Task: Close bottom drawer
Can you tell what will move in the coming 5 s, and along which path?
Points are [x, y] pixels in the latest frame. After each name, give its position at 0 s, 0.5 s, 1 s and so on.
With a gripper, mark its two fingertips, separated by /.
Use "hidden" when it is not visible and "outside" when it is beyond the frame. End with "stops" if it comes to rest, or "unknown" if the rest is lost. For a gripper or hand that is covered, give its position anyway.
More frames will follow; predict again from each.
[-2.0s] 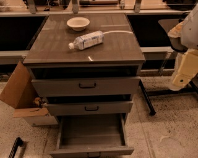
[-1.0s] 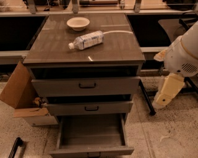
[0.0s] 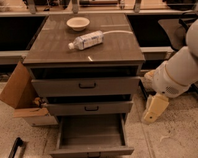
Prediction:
robot gripper: [145, 76]/[145, 122] [134, 99]/[135, 144] [128, 109]/[129, 153] [125, 111]/[127, 155] [121, 113]/[124, 156] [118, 117]/[123, 157] [115, 122]/[121, 157] [114, 123]/[122, 157] [114, 127]/[124, 157] [114, 131]/[126, 157] [114, 132]/[126, 157]

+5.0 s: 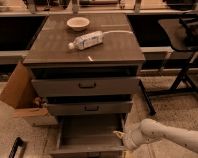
gray drawer with black handle: [92, 137] [92, 137] [92, 137] [92, 137] [92, 137] [92, 136] [92, 133] [92, 133] [92, 131] [92, 129] [92, 126]
robot gripper: [114, 132]/[126, 157] [114, 140]/[123, 157] [116, 151]/[117, 156] [117, 154]/[118, 156] [117, 156]/[118, 157] [116, 154]/[117, 156] [115, 150]/[115, 152] [115, 150]/[115, 152] [114, 147]/[114, 149] [113, 144]/[114, 146] [113, 140]/[113, 143]

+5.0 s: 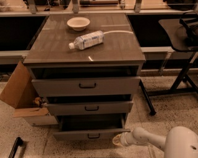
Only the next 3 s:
gray drawer with black handle: [92, 126] [92, 124] [92, 122] [92, 120] [92, 118] stops
robot gripper: [113, 140]/[113, 143] [111, 136]/[112, 138] [111, 132]/[112, 134] [112, 127]/[112, 129] [112, 124]/[112, 126] [112, 122]/[113, 124] [112, 122]/[113, 123]

